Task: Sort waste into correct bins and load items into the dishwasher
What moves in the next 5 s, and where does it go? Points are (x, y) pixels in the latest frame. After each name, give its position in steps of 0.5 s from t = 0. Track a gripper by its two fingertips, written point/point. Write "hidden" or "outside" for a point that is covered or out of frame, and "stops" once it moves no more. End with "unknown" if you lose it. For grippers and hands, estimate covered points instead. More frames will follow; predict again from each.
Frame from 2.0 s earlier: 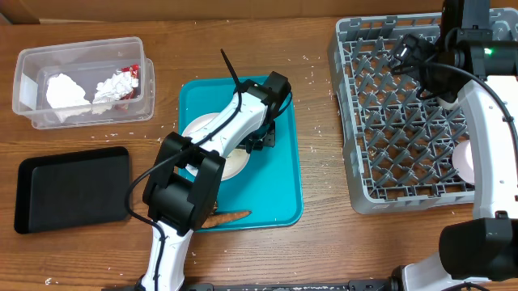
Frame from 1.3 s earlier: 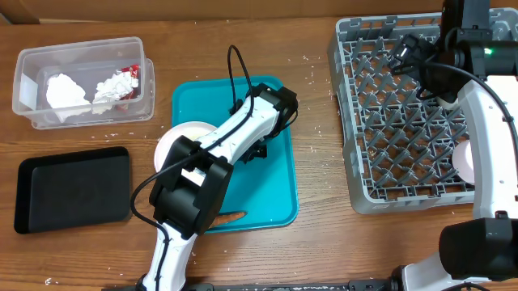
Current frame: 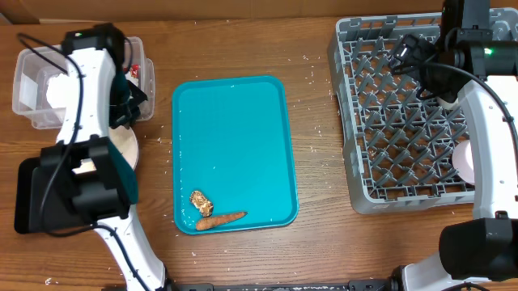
pale pink plate: (101, 150) (93, 156) (89, 157) (94, 158) (101, 157) (95, 154) (89, 151) (112, 144) (177, 132) (242, 119) (239, 126)
white rice: (105, 154) (86, 166) (85, 180) (83, 188) stops
robot's left gripper: (130, 127)/(130, 127) (111, 121)/(111, 121) (85, 125)/(85, 125) (90, 131)/(90, 131) (79, 126)/(79, 126) (58, 134)/(58, 134) (59, 131)/(58, 131) (79, 115)/(79, 114) (195, 99)/(195, 99) (274, 116)/(274, 116) (257, 126)/(275, 125)

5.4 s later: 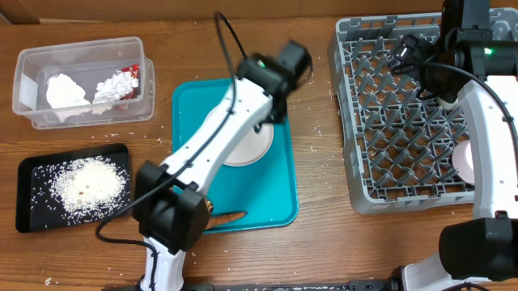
pale pink plate: (237, 133) (237, 133) (237, 133) (237, 133) (242, 123) (284, 73) (384, 30) (393, 42) (387, 48) stops
robot's left gripper: (240, 112)/(264, 111) (112, 79)/(150, 57) (78, 89)/(113, 62) stops
robot's right gripper: (395, 61)/(433, 82) (393, 56)/(430, 78) (298, 64)/(332, 69) (263, 116)/(284, 117) (269, 126)/(269, 126) (331, 54)/(331, 54) (437, 36)/(437, 36) (430, 50)/(430, 50) (400, 55)/(429, 60) (320, 45)/(361, 55) (224, 145)/(258, 136)

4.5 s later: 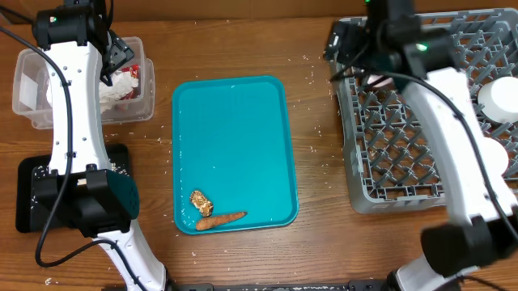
robot's left gripper: (79, 89)/(114, 62) (79, 89)/(114, 62) (79, 89)/(114, 62) (79, 89)/(114, 62) (79, 89)/(114, 62) (79, 89)/(114, 62) (94, 87)/(127, 58) (177, 114)/(215, 99) (176, 159)/(220, 149) (179, 192)/(218, 178) (189, 211)/(223, 193)
robot's right gripper: (320, 45)/(361, 55) (224, 145)/(258, 136) (191, 198)/(221, 176) (207, 177)/(242, 160) (326, 55)/(371, 71) (399, 52)/(439, 78) stops

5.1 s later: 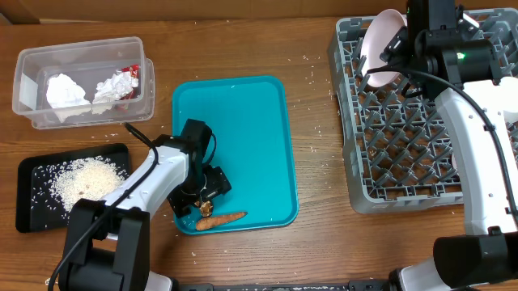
brown speckled food scrap: (202, 203) (202, 203) (205, 202) (189, 199) (131, 150) (105, 168) (95, 180) (96, 188) hidden hidden (93, 187)
robot's left gripper: (191, 212)/(222, 194) (196, 210)/(216, 197) (199, 205)/(211, 196) (185, 204)/(195, 196) (123, 156)/(131, 146) (81, 172)/(87, 158) (89, 187)/(95, 172) (99, 189)/(111, 158) (185, 169)/(210, 151) (209, 192)/(242, 191) (196, 199)/(231, 198)

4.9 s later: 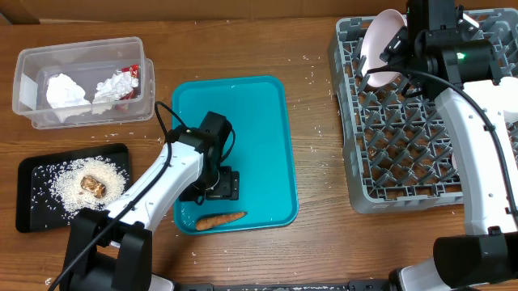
small carrot: (220, 220) (220, 220) (220, 220) (220, 220) (220, 220) (220, 220) (220, 220) (220, 220) (220, 220) (220, 219) (220, 207)
robot's left gripper: (198, 199)/(232, 197) (194, 201)/(233, 200) (213, 186)/(247, 199) (218, 192)/(251, 208) (199, 208)/(237, 208) (196, 214)/(235, 213) (220, 209)/(221, 208) (215, 228)/(215, 228) (217, 230)/(217, 230) (218, 229)/(218, 229) (215, 217)/(215, 217)

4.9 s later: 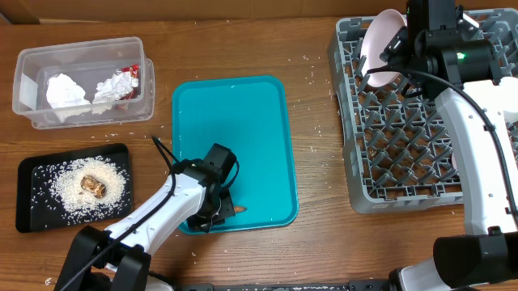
small carrot: (220, 213) (221, 181) (226, 162) (223, 167) (223, 167) (223, 168) (223, 168) (221, 166) (219, 163) hidden hidden
robot's left gripper: (216, 221)/(216, 221) (213, 183)/(213, 183) (209, 158)/(228, 152) (219, 164)/(238, 147) (217, 166)/(232, 148) (220, 169)/(236, 146) (219, 177)/(231, 155) (218, 169)/(223, 160) (215, 163)/(218, 159) (151, 149)/(152, 144) (88, 164)/(88, 159)

